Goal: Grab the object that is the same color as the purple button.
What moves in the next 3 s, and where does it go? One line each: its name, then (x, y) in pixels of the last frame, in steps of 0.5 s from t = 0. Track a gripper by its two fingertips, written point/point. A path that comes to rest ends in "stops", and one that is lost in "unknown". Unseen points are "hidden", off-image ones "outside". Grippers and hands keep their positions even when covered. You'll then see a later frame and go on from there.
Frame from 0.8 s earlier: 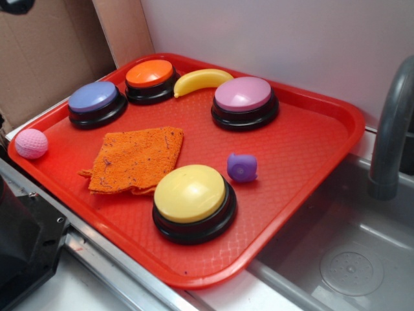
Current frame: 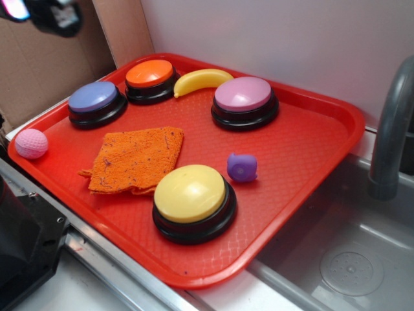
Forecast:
small purple rubber toy: (242, 168) (242, 168) (242, 168) (242, 168) (223, 132) (200, 88) (186, 62)
robot's right gripper: (32, 26)/(70, 37) (141, 78)/(191, 90) (210, 139)/(258, 156) (221, 163)/(266, 184) (229, 164)/(263, 179) (205, 117)/(235, 124) (139, 38)/(170, 39)

